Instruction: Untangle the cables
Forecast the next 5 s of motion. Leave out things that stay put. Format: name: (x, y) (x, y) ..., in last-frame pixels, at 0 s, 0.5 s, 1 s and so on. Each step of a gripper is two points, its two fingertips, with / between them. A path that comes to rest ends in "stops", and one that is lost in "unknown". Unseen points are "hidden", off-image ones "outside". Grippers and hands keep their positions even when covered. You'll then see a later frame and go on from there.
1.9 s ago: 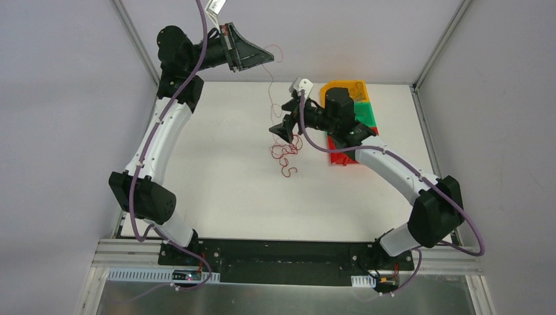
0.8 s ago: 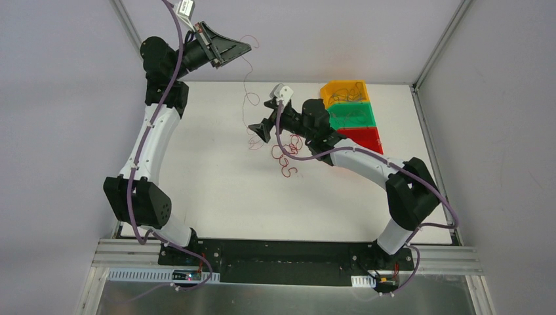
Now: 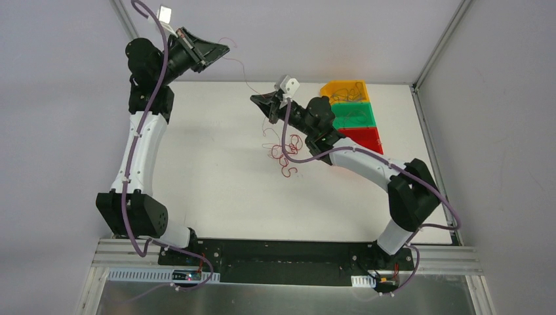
thin pinkish-red cable: (260, 106) (289, 104) (321, 100) (344, 98) (350, 101) (353, 108) (348, 115) stops
robot's left gripper: (230, 47)/(230, 47) (277, 118)/(277, 118) (263, 118)/(270, 111) (255, 117)/(263, 110) (255, 118)/(263, 112) (256, 118)/(263, 113) stops
robot's right gripper: (251, 97)/(251, 97) (279, 66)/(279, 66) (317, 54)/(317, 54) (350, 41)/(350, 41) (353, 41)/(353, 41) (359, 69)/(359, 69) (349, 104)/(349, 104) (344, 114)/(349, 110) (347, 104)/(355, 100) (343, 101)/(349, 99) (340, 98)/(346, 97)

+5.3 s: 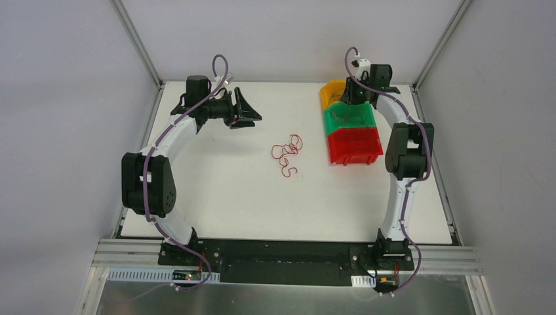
thin pinkish-red cable: (347, 116) (347, 116) (347, 116) (347, 116) (347, 116) (347, 116) (348, 116) (349, 118) (350, 120) (350, 127) (352, 131)
red bin: (355, 146) (355, 146) (355, 146) (355, 146) (355, 146) (355, 146) (355, 145) (355, 145) (355, 147) (355, 154) (359, 158)
robot's left gripper: (255, 122)/(261, 116) (253, 124)/(260, 118) (253, 125)/(260, 119) (253, 126)/(260, 120) (253, 126)/(260, 120) (254, 127)/(260, 120) (254, 127)/(260, 120) (254, 127)/(260, 121) (254, 127)/(260, 121) (253, 131)/(260, 125) (253, 133)/(259, 127)
robot's right gripper: (342, 99)/(347, 98) (349, 105)/(355, 104) (345, 112)/(350, 112) (345, 121)/(345, 121) (351, 112)/(355, 111) (347, 108)/(352, 108) (344, 109)/(344, 109) (351, 117)/(351, 117) (360, 124)/(360, 124) (352, 137)/(359, 134) (342, 118)/(359, 111)

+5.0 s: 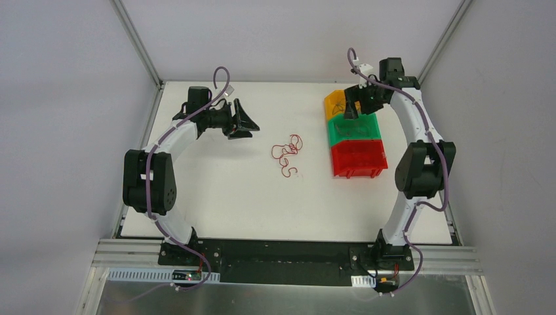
thick red cable: (288, 153) (288, 153) (289, 156) (302, 81) (334, 97) (350, 125) (362, 135) (372, 147) (366, 152) (360, 157) (359, 157)
robot's left gripper: (253, 133)/(259, 127) (242, 130)/(250, 122) (241, 129)/(249, 121) (240, 127)/(248, 120) (237, 125)/(246, 121) (238, 128)/(246, 123) (238, 128)/(246, 123) (238, 129)/(246, 124) (238, 133)/(247, 127) (237, 135)/(246, 130) (236, 137)/(246, 133)
robot's right gripper: (344, 118)/(360, 112) (286, 144)/(300, 130) (293, 145)/(293, 144) (307, 74)/(307, 74) (329, 87)/(329, 87) (361, 108)/(361, 108) (375, 125)/(375, 125) (384, 136)/(384, 136) (380, 143)/(380, 143) (361, 159)/(361, 159) (359, 154)/(365, 152)

